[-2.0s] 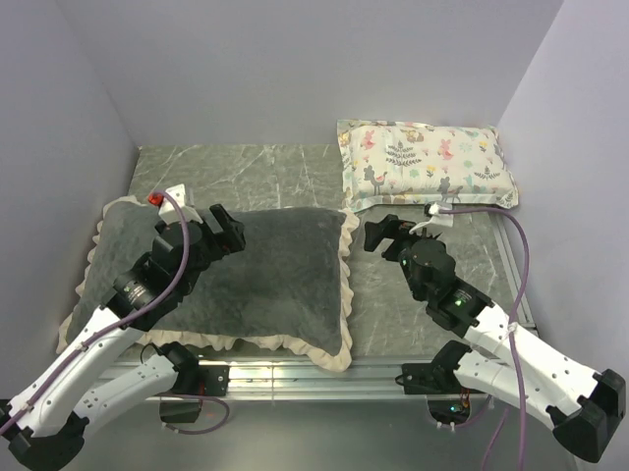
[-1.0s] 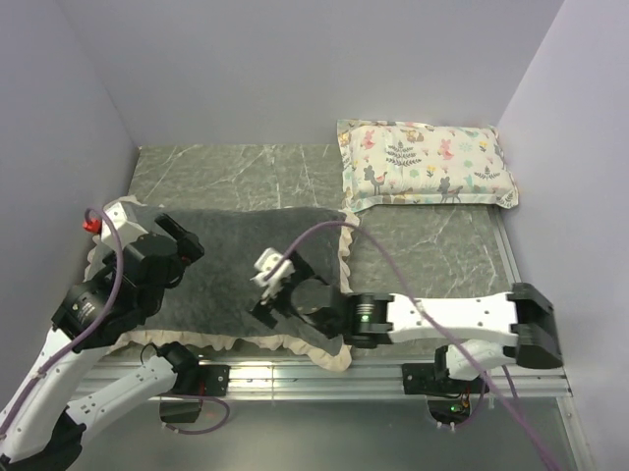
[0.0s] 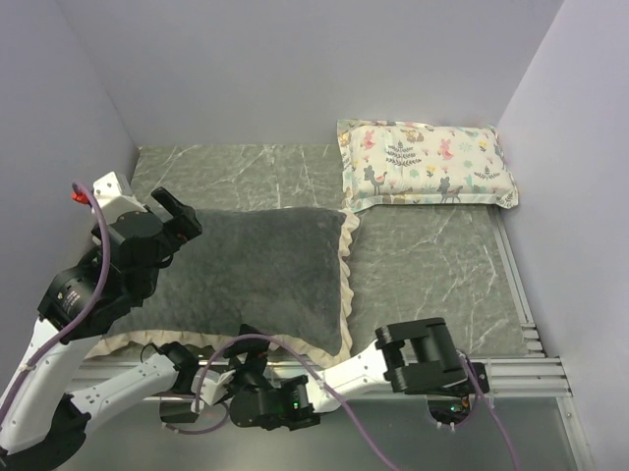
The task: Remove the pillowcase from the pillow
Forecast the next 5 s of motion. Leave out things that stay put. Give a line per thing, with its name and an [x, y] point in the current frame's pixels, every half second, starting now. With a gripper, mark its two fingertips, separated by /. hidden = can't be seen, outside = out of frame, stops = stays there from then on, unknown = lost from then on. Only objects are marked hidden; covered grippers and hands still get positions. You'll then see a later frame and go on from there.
grey and white ruffled pillowcase: [216, 277] [216, 275] [217, 270] [230, 267] [279, 249] [290, 245] [290, 242] [341, 256] [350, 251] stops
robot's left gripper: [155, 229]/[192, 208] [156, 227]/[193, 208] [152, 219]/[191, 201] [130, 171]/[167, 150] [184, 203]/[220, 185] [179, 227]/[203, 203] [226, 213]/[226, 213] [289, 234]/[289, 234] [257, 242]/[280, 229] [242, 247]/[243, 247] [213, 251]/[218, 246]
robot's right gripper: [231, 354]/[241, 326] [234, 319]/[237, 313] [226, 293]/[226, 293] [249, 206]/[249, 206] [307, 192]/[307, 192] [297, 187]/[313, 183] [308, 193]/[329, 188] [320, 214]/[343, 207] [295, 244]/[320, 233] [295, 242]/[317, 232] [330, 232]/[330, 232]

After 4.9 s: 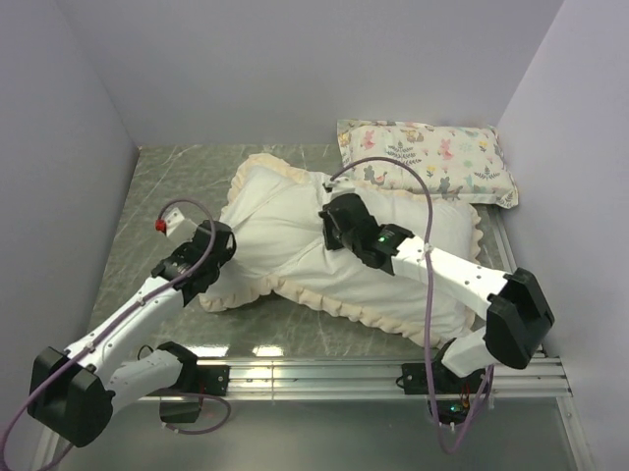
grey and white ruffled pillowcase: [348, 249] [348, 249] [348, 249] [348, 249] [348, 247] [348, 248] [348, 249] [349, 247] [358, 241] [359, 249] [360, 256]
white pillow: hidden hidden hidden hidden hidden hidden hidden [351, 244] [360, 238] [362, 246] [364, 253]
robot's left gripper: [218, 249]/[220, 247] [233, 254]/[233, 254] [235, 252]/[235, 252] [234, 254]/[234, 254] [234, 247]/[235, 246] [234, 253]/[234, 253] [234, 255]/[234, 255] [236, 256]/[236, 256] [240, 257]/[240, 257] [246, 257]/[247, 256] [231, 250]/[246, 240]
robot's right gripper: [327, 232]/[327, 232] [322, 235]/[332, 231] [262, 235]/[287, 214] [251, 265]/[270, 247] [265, 243]/[265, 243] [257, 247]/[273, 240] [247, 248]/[274, 234] [271, 232]/[271, 232] [291, 217]/[291, 217] [308, 238]/[308, 238] [293, 266]/[293, 266]

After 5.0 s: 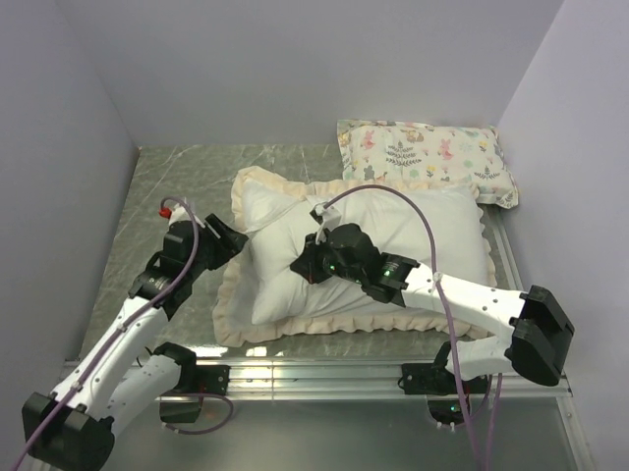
grey and white ruffled pillowcase: [360, 256] [360, 257] [360, 257] [363, 258] [366, 257] [358, 255] [359, 254] [358, 255] [356, 256] [340, 252] [332, 250]
white pillow: [364, 253] [364, 253] [365, 254] [368, 249] [368, 243] [359, 239] [360, 238] [357, 240] [353, 242] [320, 232] [304, 229]
robot's left gripper: [231, 247]/[246, 237] [246, 241]/[266, 234] [238, 213]/[238, 213] [255, 221]/[255, 221] [226, 202]/[251, 186] [253, 232]/[277, 219] [273, 231]/[287, 223] [271, 232]/[271, 232] [250, 235]/[251, 235] [220, 224]/[221, 224] [198, 217]/[198, 217]
robot's right gripper: [292, 266]/[292, 266] [291, 265]/[291, 265] [299, 266]/[299, 266] [309, 262]/[309, 262] [304, 232]/[304, 232] [281, 218]/[281, 218] [285, 219]/[285, 219] [271, 216]/[290, 211] [337, 242]/[365, 237] [354, 236]/[354, 236] [371, 227]/[371, 227]

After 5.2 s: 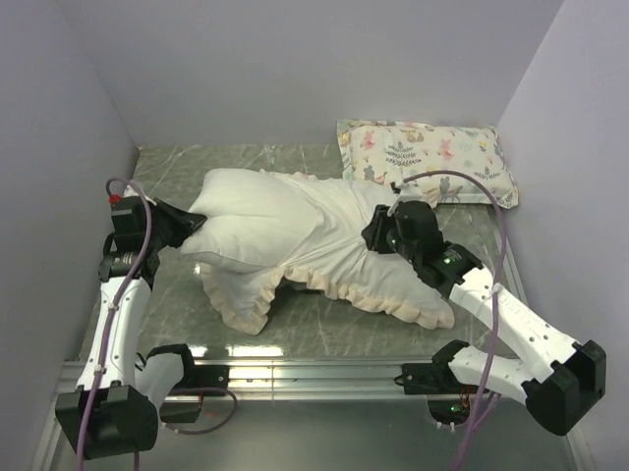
grey and white ruffled pillowcase: [330, 249] [333, 253] [336, 256] [347, 258] [357, 261] [348, 260] [349, 258] [350, 254] [356, 238] stops
white pillow: [302, 229] [307, 235] [312, 240] [311, 240] [309, 240] [309, 245] [305, 246] [307, 243] [318, 230] stops
robot's left gripper: [202, 217]/[202, 217] [218, 211]/[218, 211] [224, 219]/[224, 219] [203, 221]/[203, 221] [199, 234]/[199, 234] [189, 236]/[204, 222] [171, 221]/[198, 199] [198, 246]/[224, 229] [230, 253]/[256, 240] [241, 256]/[269, 241] [245, 223]/[245, 223]
robot's right gripper: [362, 233]/[371, 232] [308, 175]/[340, 166] [292, 189]/[309, 183] [337, 187]/[337, 187] [335, 188]/[339, 187] [320, 221]/[348, 212] [286, 312]/[313, 294] [302, 276]/[302, 276] [314, 249]/[314, 249] [313, 247]/[313, 247] [310, 226]/[310, 226]

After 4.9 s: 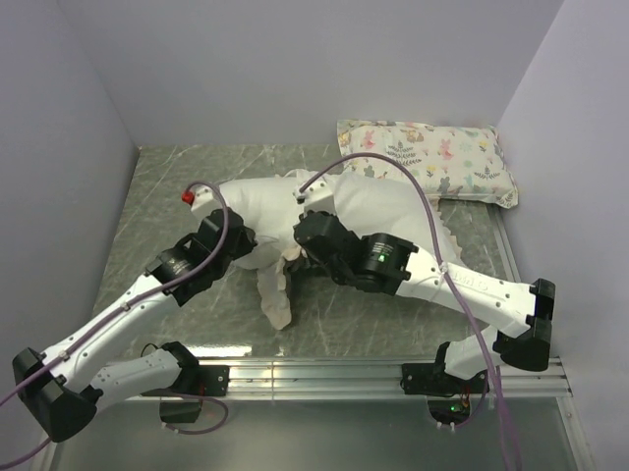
grey and white ruffled pillowcase: [362, 235] [336, 245] [322, 232] [305, 202] [302, 194] [301, 192] [306, 198] [318, 224] [325, 254] [327, 251] [327, 237]
white pillow: [326, 227] [293, 233] [278, 225] [260, 210] [257, 207] [256, 208] [248, 219] [255, 241] [268, 241] [271, 241] [267, 224]
robot's left gripper: [252, 232]/[252, 232] [203, 189]/[203, 189] [186, 198]/[186, 198] [175, 184]/[175, 184] [175, 183]/[175, 183] [175, 183]/[175, 183] [172, 196]/[172, 196] [184, 189]/[189, 185] [191, 182]/[216, 165] [207, 231]/[230, 209] [201, 201]/[201, 201]
robot's right gripper: [311, 235]/[311, 235] [342, 187]/[342, 187] [339, 189]/[339, 189] [322, 174]/[353, 166] [303, 236]/[329, 225] [305, 225]/[305, 225] [355, 213]/[355, 213] [341, 232]/[341, 232] [353, 227]/[353, 227] [350, 231]/[350, 231] [372, 213]/[372, 213]

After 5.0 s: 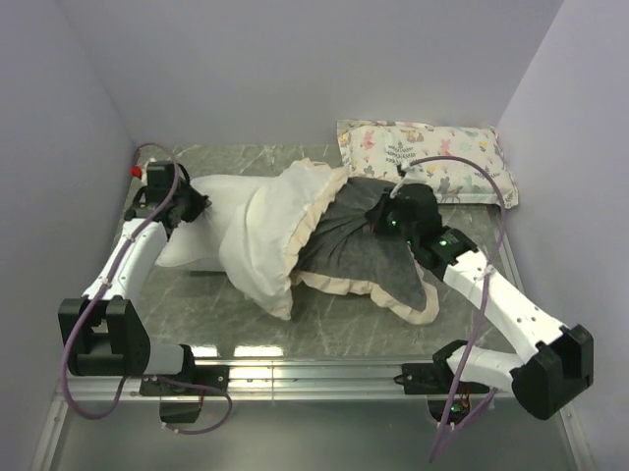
grey and white ruffled pillowcase: [327, 236] [328, 237] [322, 244] [322, 249] [320, 247] [320, 245] [323, 227] [329, 225] [332, 215] [334, 206] [338, 200]
white pillow: [267, 224] [257, 232] [256, 230] [257, 227] [258, 226] [259, 225] [254, 216] [251, 218] [249, 213] [246, 208] [246, 204]
robot's left gripper: [206, 202]/[206, 202] [182, 212]/[182, 212] [186, 210]/[187, 209] [185, 199]/[196, 190] [208, 244]/[234, 225] [230, 251]/[241, 237] [202, 206]/[202, 206] [178, 210]/[178, 210] [177, 214]/[177, 214] [172, 213]/[172, 213] [171, 212]/[171, 212]
robot's right gripper: [369, 215]/[369, 215] [396, 220]/[396, 220] [350, 238]/[374, 235] [339, 276]/[347, 275] [338, 269]/[338, 269] [343, 268]/[343, 268] [379, 228]/[379, 228] [409, 221]/[409, 221] [418, 207]/[418, 207] [431, 188]/[431, 188] [439, 173]/[439, 173]

